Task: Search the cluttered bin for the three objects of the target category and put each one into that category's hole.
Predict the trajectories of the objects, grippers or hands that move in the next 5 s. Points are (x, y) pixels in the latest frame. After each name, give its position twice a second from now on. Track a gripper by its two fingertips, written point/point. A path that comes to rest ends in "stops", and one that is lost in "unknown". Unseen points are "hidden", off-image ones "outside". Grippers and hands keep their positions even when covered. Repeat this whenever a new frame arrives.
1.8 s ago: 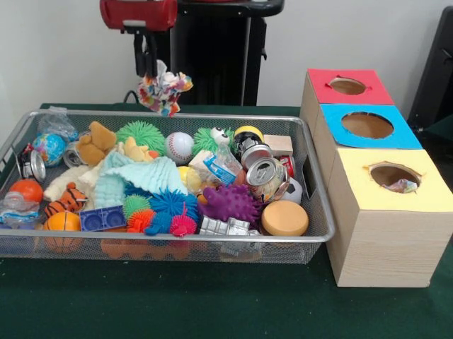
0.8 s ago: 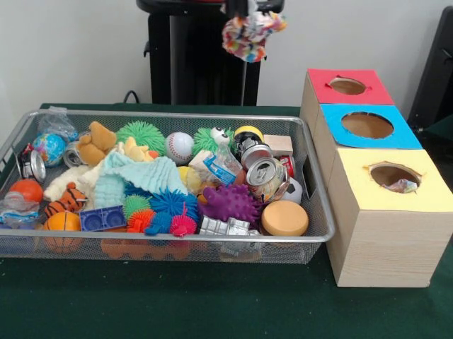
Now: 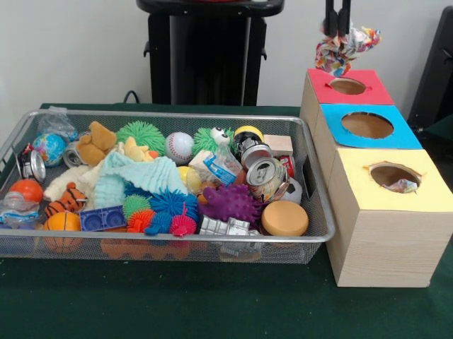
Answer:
crumpled colorful paper: (345, 48) (357, 64) (361, 80) (360, 96) (381, 100) (401, 107) (407, 126) (392, 145) (390, 149) (425, 146) (449, 149)
gripper: (335, 37)/(335, 37) (348, 52)/(348, 52) (352, 69)/(352, 69) (350, 85)/(350, 85) (366, 89)/(366, 89) (399, 88)/(399, 88) (394, 113)/(394, 113) (374, 134)/(374, 134) (372, 133)/(372, 133) (426, 124)/(426, 124) (449, 127)/(449, 127)

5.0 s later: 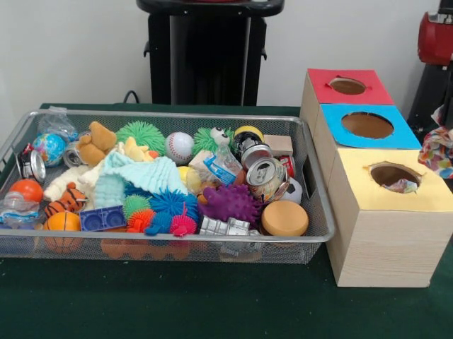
crumpled colorful paper: (449, 149) (446, 152) (442, 153) (420, 158) (407, 160) (389, 158) (388, 159) (396, 161) (405, 163) (417, 164) (419, 172)
gripper: (449, 126)/(449, 126) (442, 129)/(442, 129) (436, 131)/(436, 131) (413, 135)/(413, 135) (390, 140)/(390, 140) (369, 139)/(369, 139) (371, 140)/(371, 140) (383, 144)/(383, 144) (394, 145)/(394, 145) (417, 148)/(417, 148) (421, 163)/(421, 163)

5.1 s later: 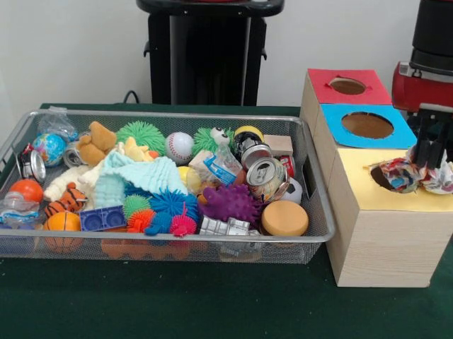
crumpled colorful paper: (419, 174) (414, 175) (410, 176) (402, 177) (393, 176) (400, 173) (401, 172) (402, 173) stops
gripper: (420, 165)/(420, 165) (411, 166)/(411, 166) (405, 164)/(405, 164) (374, 167)/(374, 167) (363, 168)/(363, 168) (381, 164)/(381, 164) (383, 164)/(383, 164) (387, 167)/(387, 167) (382, 176)/(382, 176) (381, 177)/(381, 177) (383, 174)/(383, 174)

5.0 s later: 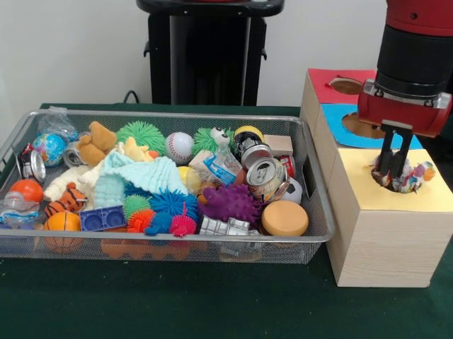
gripper: (383, 174)/(383, 174) (382, 172)/(382, 172) (382, 172)/(382, 172) (382, 171)/(382, 171) (392, 171)/(362, 163) (396, 168)/(365, 160) (404, 166)/(373, 158) (407, 165)/(375, 157) (409, 165)/(377, 157) (396, 160)/(396, 160) (400, 163)/(400, 163)

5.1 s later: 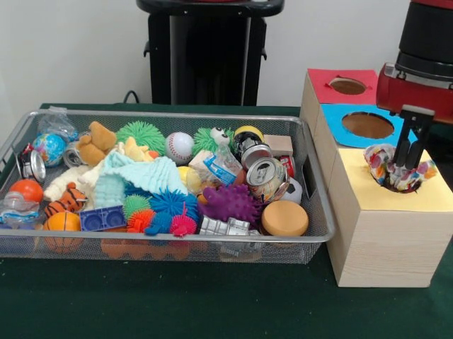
gripper: (399, 165)/(399, 165) (387, 179)/(387, 179) (377, 187)/(377, 187) (398, 183)/(398, 183) (403, 181)/(403, 181) (383, 190)/(383, 190) (381, 193)/(381, 193) (384, 190)/(384, 190) (396, 176)/(396, 176) (409, 147)/(409, 147) (414, 140)/(414, 140)

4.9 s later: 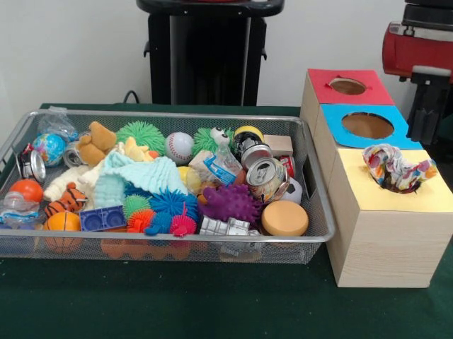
gripper: (414, 139)/(414, 139) (408, 144)/(408, 144) (405, 146)/(405, 146) (406, 156)/(406, 156) (395, 171)/(395, 171) (382, 177)/(382, 177) (375, 176)/(375, 176) (375, 176)/(375, 176) (379, 183)/(379, 183) (387, 183)/(387, 183) (390, 180)/(390, 180)

